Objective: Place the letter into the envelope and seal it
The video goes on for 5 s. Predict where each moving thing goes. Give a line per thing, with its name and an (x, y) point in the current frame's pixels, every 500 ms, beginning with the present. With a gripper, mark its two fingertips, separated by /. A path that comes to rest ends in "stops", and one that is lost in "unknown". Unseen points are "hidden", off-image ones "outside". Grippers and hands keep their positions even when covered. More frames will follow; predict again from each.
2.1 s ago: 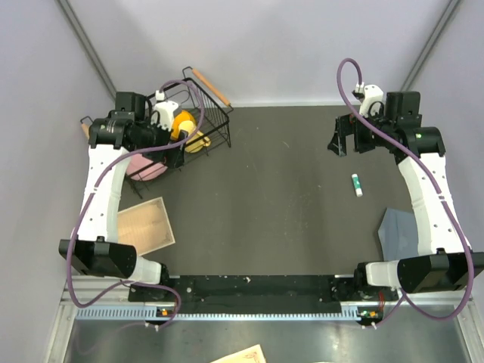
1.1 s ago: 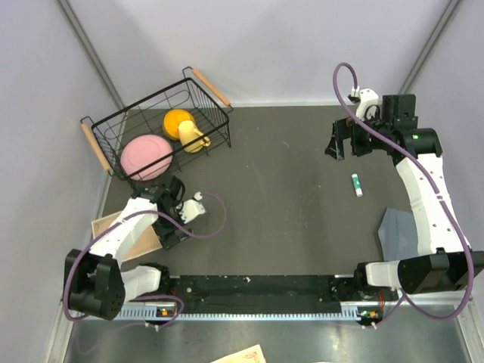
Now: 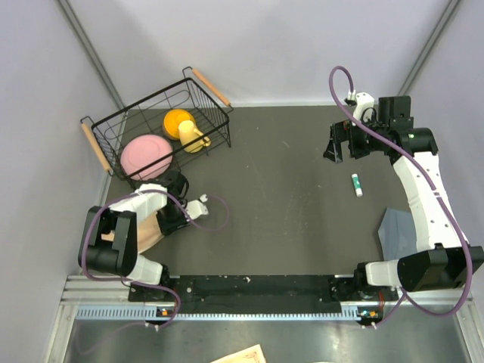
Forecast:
cream paper letter: (133, 230) (158, 214) (203, 206) (238, 206) (250, 209) (252, 196) (275, 199) (266, 201) (263, 193) (260, 182) (268, 199)
robot's left gripper: (165, 230)/(167, 235) (187, 218)/(187, 218) (229, 204)/(229, 204) (242, 222)/(242, 222) (242, 233)/(242, 233) (212, 154)/(223, 183) (232, 177)/(235, 213) (259, 190)/(260, 223) (267, 186)/(271, 208) (269, 197)/(270, 200) (262, 194)/(262, 194)
robot's right gripper: (324, 155)/(348, 147) (320, 157)/(342, 150) (302, 190)/(314, 177) (296, 223)/(297, 189) (270, 217)/(269, 202) (277, 201)/(277, 201) (283, 193)/(283, 193) (279, 192)/(279, 192) (279, 193)/(279, 193) (279, 195)/(279, 195) (287, 184)/(293, 176)

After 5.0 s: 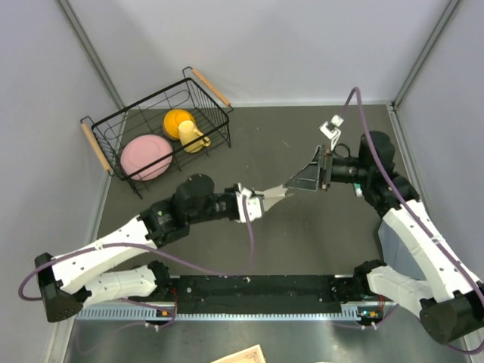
cream paper letter: (269, 197) (260, 219) (266, 219) (269, 216) (269, 213) (269, 217) (270, 220) (266, 215) (259, 202) (254, 191) (260, 191)
robot's left gripper: (263, 197)/(263, 197) (268, 207)/(268, 207) (269, 208)/(269, 210) (252, 208)/(252, 209) (242, 210)/(242, 212) (236, 206)/(235, 221) (231, 189)/(234, 221) (246, 218)/(246, 219) (245, 219)/(245, 219) (246, 193)/(246, 193) (251, 193)/(251, 193)
robot's right gripper: (284, 183)/(289, 182) (289, 214)/(290, 184) (279, 197)/(279, 197) (283, 196)/(283, 196) (286, 196)/(286, 196) (287, 195)/(287, 195) (287, 200)/(287, 200) (284, 199)/(284, 199) (272, 199)/(278, 169) (289, 173)/(305, 145) (276, 196)/(281, 169)

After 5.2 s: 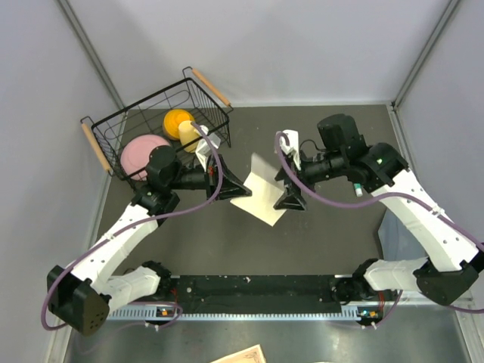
cream paper letter: (262, 191) (262, 197) (263, 199) (264, 199) (265, 198) (265, 198) (269, 201) stops
robot's left gripper: (252, 192)/(252, 192) (253, 197)/(253, 197) (253, 195)/(253, 195) (240, 176)/(243, 201) (254, 188)/(254, 195) (253, 196)/(253, 196) (256, 198)/(256, 198) stops
robot's right gripper: (274, 205)/(275, 179) (272, 208)/(273, 183) (272, 198)/(272, 194) (275, 194)/(275, 194) (273, 199)/(273, 199) (267, 195)/(268, 187) (257, 186)/(257, 186) (252, 183)/(252, 183) (251, 183)/(251, 183) (259, 189)/(259, 188) (267, 193)/(267, 193)

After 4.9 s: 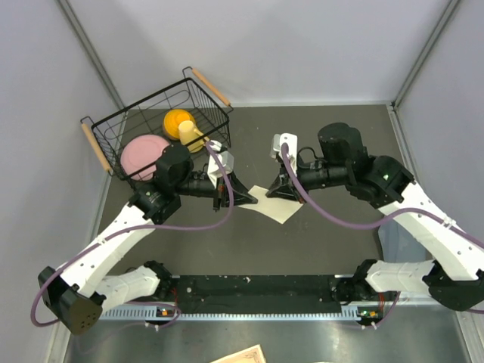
cream paper letter: (271, 203) (272, 201) (270, 205) (265, 204) (253, 195) (258, 205) (266, 203) (278, 183) (287, 169) (290, 171) (264, 169)
robot's left gripper: (257, 199)/(257, 199) (256, 196)/(256, 197) (266, 186)/(266, 197) (261, 183)/(261, 183) (249, 179)/(249, 179) (256, 189)/(256, 189) (259, 190)/(259, 190) (253, 167)/(256, 176) (270, 157)/(284, 188) (294, 162)/(299, 177) (272, 159)/(272, 159)
robot's right gripper: (267, 193)/(267, 193) (274, 195)/(274, 195) (274, 197)/(274, 197) (275, 196)/(275, 196) (292, 203)/(293, 199) (273, 207)/(276, 179) (263, 203)/(264, 189) (270, 180)/(270, 180) (293, 160)/(293, 160) (291, 168)/(291, 168) (288, 154)/(301, 170)

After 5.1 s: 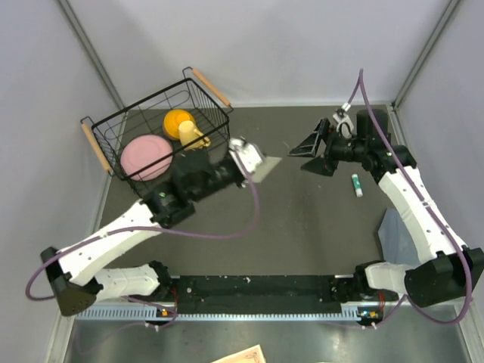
cream paper letter: (261, 169) (262, 199) (258, 208) (255, 207) (253, 202) (255, 198) (250, 195) (246, 189) (250, 182) (257, 177) (268, 143)
robot's left gripper: (267, 156)/(267, 156) (265, 183)/(265, 183) (264, 184)/(264, 184) (263, 182)/(263, 182) (261, 181)/(261, 181) (259, 176)/(259, 176) (251, 169)/(251, 169) (246, 161)/(246, 161) (256, 174)/(256, 174) (249, 146)/(251, 167) (231, 145)/(238, 150)
robot's right gripper: (289, 154)/(300, 167) (283, 195)/(283, 176) (270, 192)/(270, 183) (269, 199)/(269, 185) (268, 203)/(269, 184) (265, 191)/(265, 191) (271, 196)/(271, 196) (283, 217)/(286, 196) (269, 201)/(271, 180) (267, 184)/(267, 184) (276, 150)/(276, 150)

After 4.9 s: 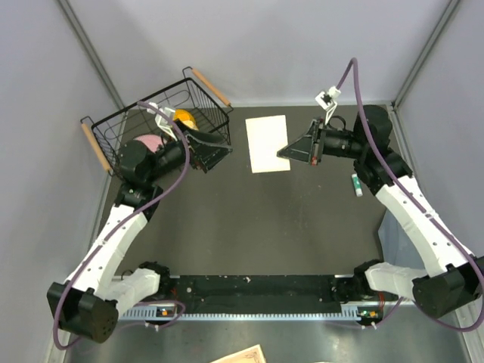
cream paper letter: (268, 144) (268, 140) (268, 140) (269, 137) (268, 141) (262, 152) (262, 155) (261, 154) (259, 154) (256, 151) (223, 130)
grey-blue envelope: (405, 242) (405, 242) (405, 242) (405, 242) (405, 242) (405, 242) (405, 242) (405, 242) (410, 243) (409, 227) (317, 188)
robot's left gripper: (222, 137)/(233, 146) (246, 152)/(251, 153) (256, 149)/(256, 149) (257, 146)/(258, 146) (256, 149)/(256, 149) (249, 162)/(249, 162) (249, 164)/(249, 164) (248, 163)/(248, 163) (246, 162)/(246, 162) (243, 160)/(243, 160) (219, 143)/(219, 143)
robot's right gripper: (278, 152)/(278, 152) (275, 147)/(275, 147) (277, 148)/(277, 148) (275, 147)/(275, 147) (275, 157)/(280, 159) (341, 190)/(358, 177) (375, 219)/(397, 216) (371, 225)/(393, 226) (385, 227)/(387, 227) (389, 215)/(389, 215) (323, 171)/(323, 171)

